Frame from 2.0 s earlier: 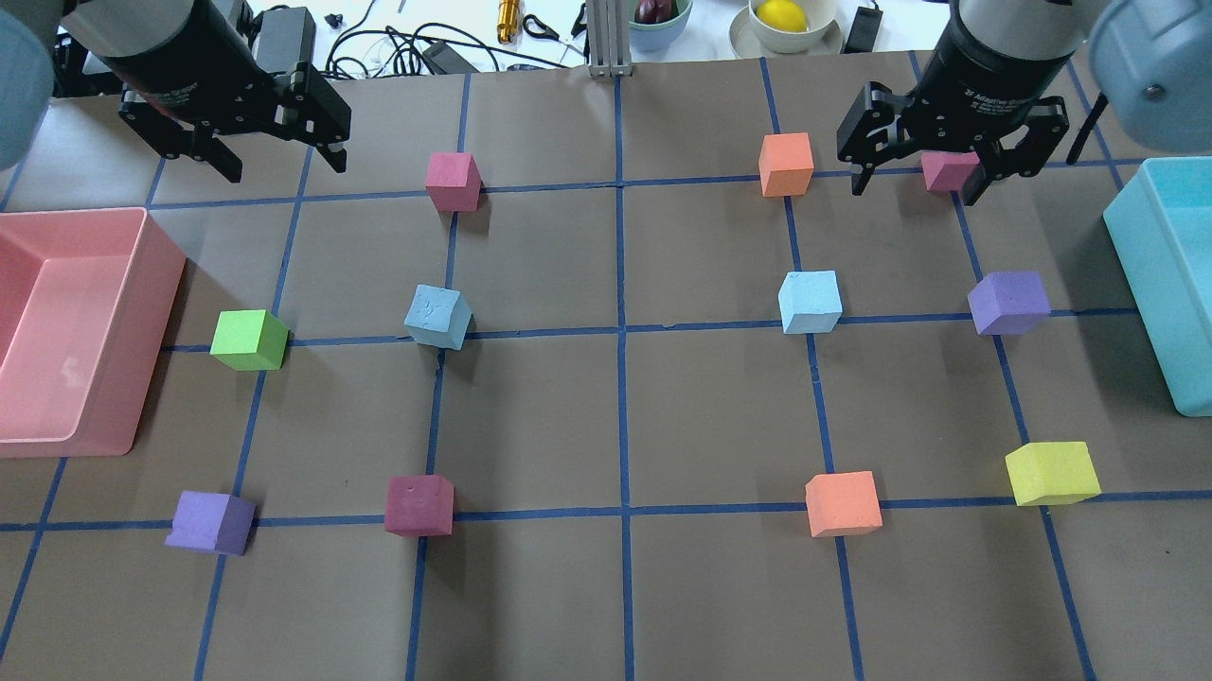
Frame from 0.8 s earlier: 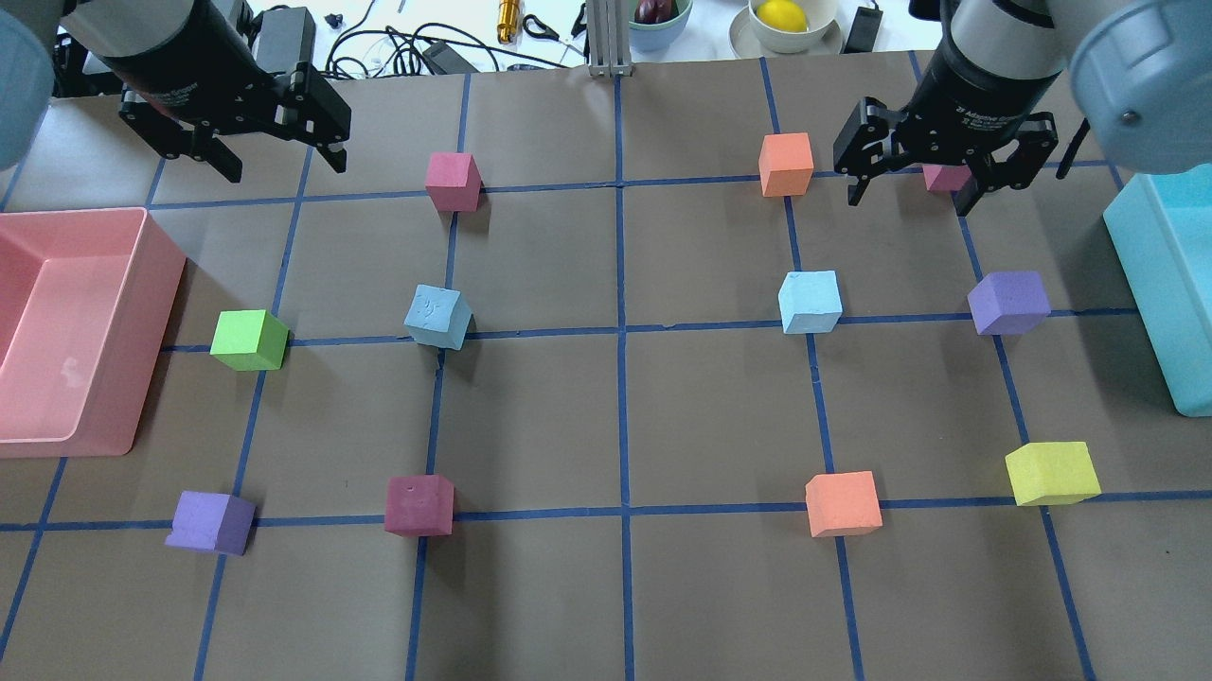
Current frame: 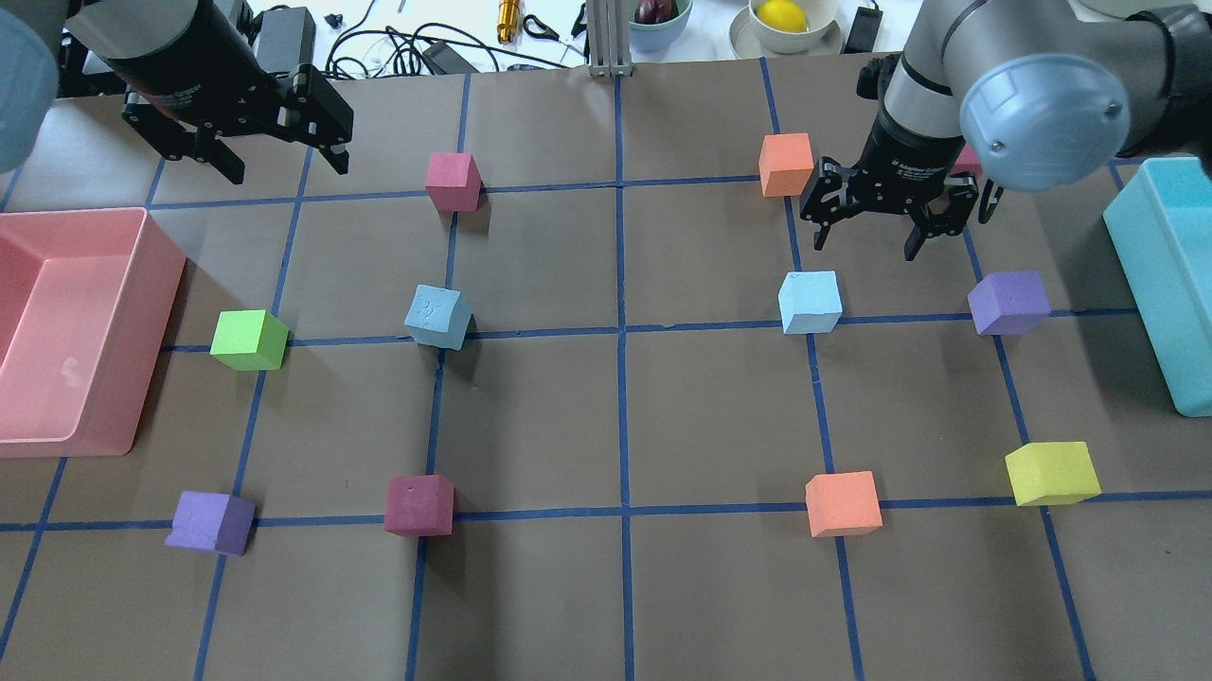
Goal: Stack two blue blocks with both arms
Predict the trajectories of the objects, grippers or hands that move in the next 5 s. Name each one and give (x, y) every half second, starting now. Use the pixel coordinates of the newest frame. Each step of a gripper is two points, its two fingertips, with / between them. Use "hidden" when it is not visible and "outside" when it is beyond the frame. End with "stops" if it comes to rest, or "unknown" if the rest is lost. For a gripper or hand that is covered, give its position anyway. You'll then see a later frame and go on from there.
light blue block: (810, 303) (810, 303) (810, 303) (810, 303) (810, 303) (809, 300) (769, 317) (683, 381) (647, 429) (629, 454) (629, 454)
light blue block: (437, 316) (437, 316) (437, 316) (437, 316) (437, 316) (438, 316) (440, 315) (441, 309) (437, 297) stops
robot's left gripper: (247, 177)/(342, 167) (273, 198)/(363, 188) (336, 263)/(411, 256) (367, 297)/(435, 293) (399, 307)/(463, 305) (409, 314)/(471, 314) (425, 319)/(461, 319) (423, 311)/(459, 311) (419, 294)/(456, 294) stops
robot's right gripper: (822, 243)/(905, 253) (806, 256)/(882, 265) (794, 271)/(864, 277) (781, 287)/(848, 292) (778, 302)/(843, 306) (791, 304)/(831, 306) (755, 301)/(798, 308) (655, 390)/(698, 398) (614, 446)/(656, 453) (609, 462)/(650, 469) (603, 454)/(654, 466)

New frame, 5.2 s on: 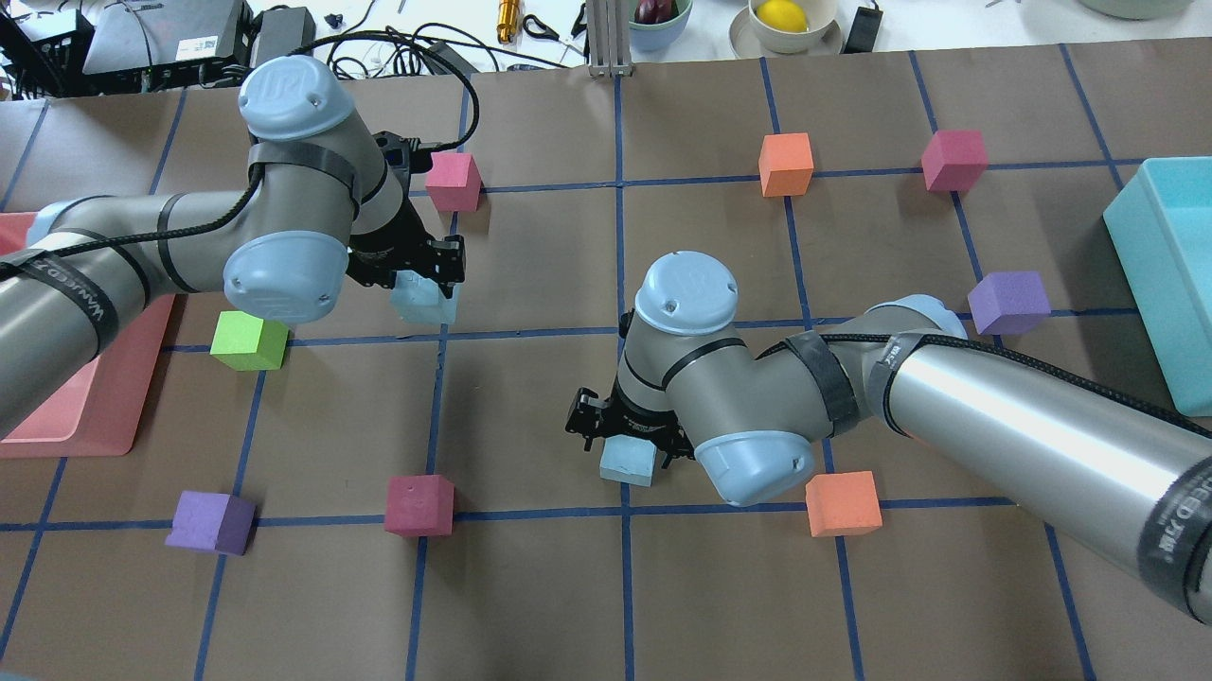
light blue block: (426, 293) (443, 316) (519, 369) (583, 408) (614, 417) (628, 434) stops
robot's left gripper: (408, 295)/(448, 293) (416, 315)/(459, 311) (514, 373)/(560, 370) (566, 416)/(612, 412) (593, 418)/(638, 412) (607, 434)/(651, 429) (609, 435)/(653, 431) (595, 436)/(667, 429) (582, 396)/(662, 388) (442, 266)/(528, 259) (238, 176)/(337, 170)
robot's right gripper: (595, 444)/(660, 459) (618, 373)/(694, 391) (701, 255)/(786, 267) (807, 197)/(899, 210) (862, 192)/(963, 201) (873, 202)/(980, 206) (859, 213)/(964, 209) (847, 236)/(952, 232) stops

